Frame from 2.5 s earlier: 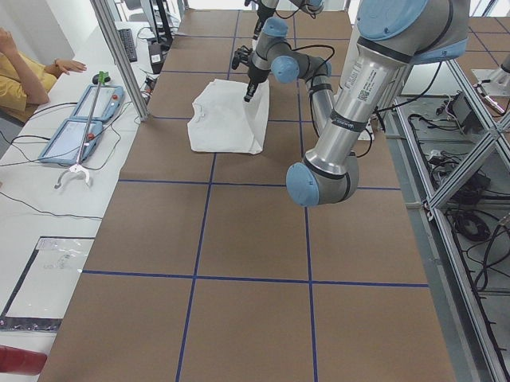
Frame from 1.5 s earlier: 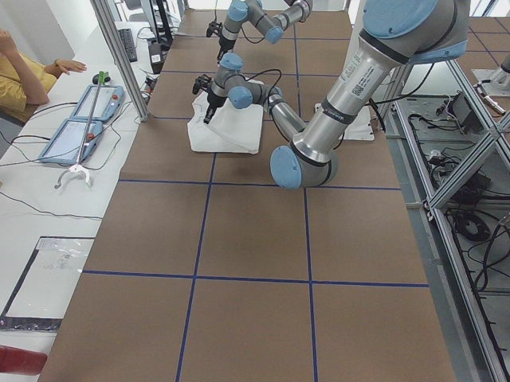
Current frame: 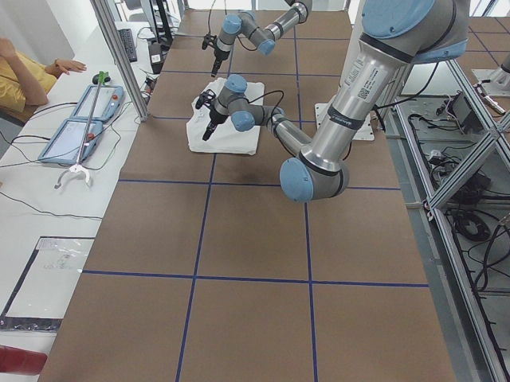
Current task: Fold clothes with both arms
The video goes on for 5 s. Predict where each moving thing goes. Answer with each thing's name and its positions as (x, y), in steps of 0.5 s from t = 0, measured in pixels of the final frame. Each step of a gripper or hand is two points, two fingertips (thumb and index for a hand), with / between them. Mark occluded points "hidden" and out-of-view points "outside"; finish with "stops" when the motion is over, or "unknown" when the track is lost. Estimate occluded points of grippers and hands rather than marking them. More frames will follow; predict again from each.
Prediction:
white t-shirt: (226, 118) (226, 118) (226, 117) (226, 117) (222, 124) (219, 130) (216, 137) (206, 142) (200, 145) stops
robot's left gripper: (205, 140)/(211, 129) (234, 152)/(240, 138) (244, 156)/(250, 142) (247, 153)/(249, 147) (250, 150)/(251, 148) (243, 153)/(243, 152) (195, 174)/(195, 173) (159, 172)/(159, 172) (153, 168)/(160, 162) (162, 166)/(174, 154) (169, 165)/(181, 152)
robot's right gripper: (214, 77)/(217, 69) (216, 78)/(220, 67) (216, 78)/(220, 67) (216, 78)/(220, 68) (216, 79)/(220, 68) (217, 80)/(221, 69) (219, 81)/(222, 71) (221, 84)/(225, 73) (224, 89)/(229, 80) (224, 106)/(230, 97) (223, 118)/(229, 109)

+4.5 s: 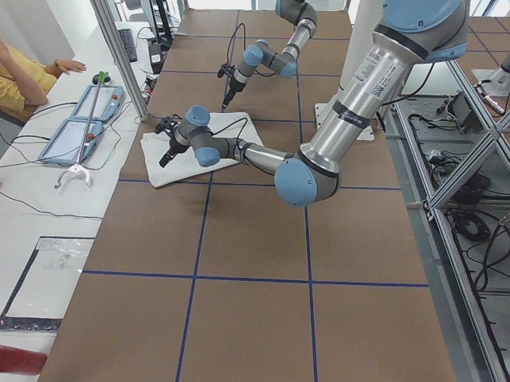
white t-shirt: (199, 147) (199, 147) (199, 147) (199, 147) (199, 147) (199, 147) (199, 147) (201, 145) (206, 141) (213, 135) (222, 129)
robot's left gripper: (163, 166)/(175, 154) (169, 165)/(181, 152) (170, 165)/(181, 152) (170, 165)/(181, 152) (170, 165)/(181, 152) (170, 164)/(182, 152) (171, 164)/(182, 152) (172, 165)/(183, 152) stops
robot's right gripper: (224, 108)/(229, 99) (224, 118)/(229, 109) (226, 119)/(230, 111) (226, 119)/(230, 112) (226, 119)/(230, 112) (227, 119)/(231, 113) (228, 118)/(230, 114) (229, 114)/(229, 113) (231, 110)/(231, 109) (249, 94)/(249, 94) (266, 96)/(267, 96)

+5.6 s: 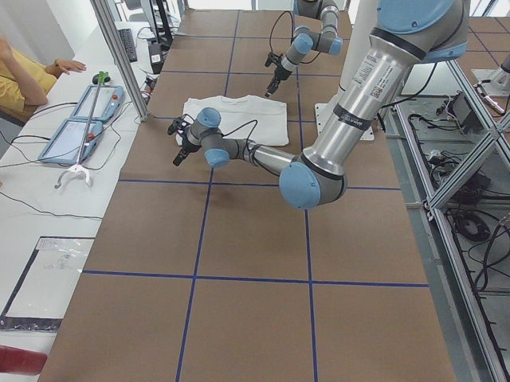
green-handled reacher stick: (87, 133) (87, 133) (87, 133) (87, 132) (87, 130) (80, 127) (59, 122) (46, 117) (46, 115) stops
hand on the left: (3, 39)/(0, 35) (30, 50)/(31, 46) (57, 60)/(62, 58) (80, 69)/(88, 67) (89, 74)/(97, 72) (82, 71)/(88, 68) (40, 54)/(38, 45) (16, 43)/(9, 30) (18, 41)/(12, 27) (20, 39)/(16, 23) (19, 40)/(11, 26)
robot's right gripper: (266, 96)/(268, 90) (248, 96)/(252, 85) (224, 105)/(230, 93) (218, 112)/(223, 99) (222, 112)/(227, 98) (224, 109)/(227, 93) (224, 106)/(226, 91) (225, 105)/(227, 90) (231, 96)/(231, 80) (232, 91)/(232, 75) (240, 96)/(242, 82)

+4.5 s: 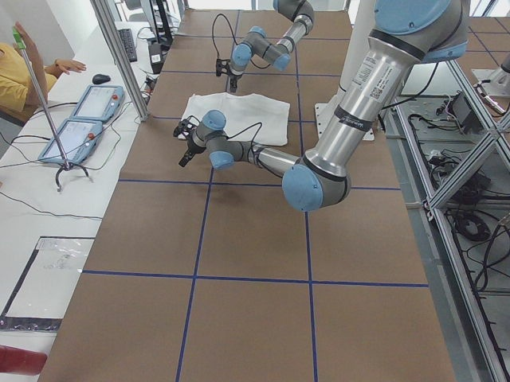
green-handled reacher stick: (46, 111) (46, 114) (46, 115) (46, 115) (38, 108) (33, 82) (30, 43) (29, 8) (43, 8) (59, 11) (75, 14)
hand on the left: (20, 39)/(16, 23) (18, 40)/(10, 27) (17, 42)/(8, 32) (15, 44)/(6, 37) (21, 42)/(14, 35) (29, 44)/(24, 38) (38, 49)/(34, 45) (47, 54)/(43, 53) (49, 64)/(47, 61) (54, 58)/(50, 54) (59, 52)/(54, 46)
hand on the right: (69, 74)/(82, 72) (69, 74)/(82, 72) (69, 74)/(82, 72) (69, 74)/(82, 72) (69, 74)/(82, 72) (70, 72)/(82, 70) (70, 69)/(82, 68) (70, 67)/(81, 65) (66, 68)/(74, 66) (64, 67)/(71, 65) (63, 66)/(68, 64)
robot's left gripper: (182, 165)/(193, 152) (182, 165)/(193, 152) (182, 165)/(193, 152) (183, 165)/(193, 152) (183, 165)/(194, 152) (184, 161)/(195, 147) (197, 153)/(207, 138) (233, 148)/(239, 130) (266, 147)/(267, 128) (280, 146)/(280, 129) (282, 145)/(282, 127)
robot's right gripper: (232, 90)/(232, 75) (241, 98)/(243, 83) (260, 110)/(262, 96) (267, 110)/(269, 95) (271, 101)/(273, 86) (276, 88)/(277, 73) (276, 83)/(276, 71) (275, 79)/(278, 73) (279, 81)/(285, 78) stops

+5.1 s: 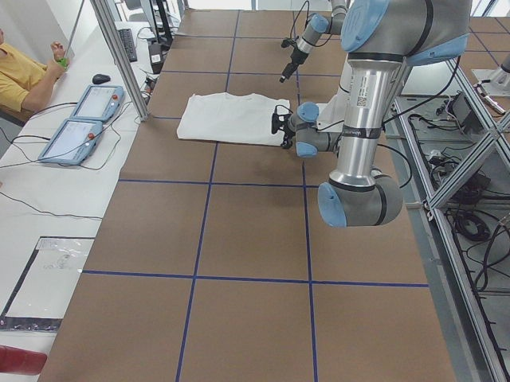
green-handled reacher stick: (78, 14) (90, 27) (95, 34) stops
hand on the left: (60, 51)/(54, 45) (66, 59)/(72, 56) (66, 59)/(74, 58) (65, 59)/(74, 58) (65, 57)/(74, 56) (64, 56)/(74, 55) (64, 56)/(74, 55) (65, 57)/(75, 56) (64, 58)/(74, 58) stops
hand on the right: (62, 66)/(68, 64) (63, 68)/(69, 66) (63, 69)/(71, 67) (63, 69)/(71, 68) (61, 66)/(68, 63) (59, 62)/(65, 58) (56, 60)/(62, 55) stops
robot's right gripper: (281, 83)/(286, 79) (281, 83)/(286, 79) (281, 83)/(287, 80) (281, 84)/(287, 80) (283, 86)/(289, 82) (285, 96)/(292, 93) (284, 103)/(292, 100) (281, 105)/(289, 102) (280, 107)/(288, 103) (279, 108)/(287, 104) (279, 108)/(284, 106)

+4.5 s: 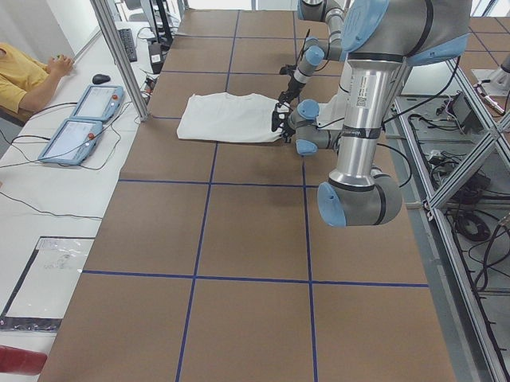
white t-shirt: (234, 119) (234, 119) (234, 118) (238, 117) (246, 116) (253, 115) (250, 117) (248, 119) stops
robot's left gripper: (281, 136)/(281, 135) (281, 136)/(281, 135) (281, 135)/(281, 134) (282, 129)/(282, 128) (289, 108)/(289, 107) (297, 97)/(297, 96) (286, 99)/(286, 98) (251, 104)/(251, 104) (230, 119)/(230, 118) (226, 128)/(226, 128) (222, 129)/(224, 125)
robot's right gripper: (279, 108)/(287, 104) (279, 108)/(284, 106) (279, 107)/(283, 106) (279, 105)/(279, 104) (289, 87)/(289, 87) (297, 75)/(298, 75) (287, 74)/(287, 74) (266, 79)/(266, 79) (246, 89)/(246, 89) (237, 97)/(238, 96) (234, 97)/(236, 95)

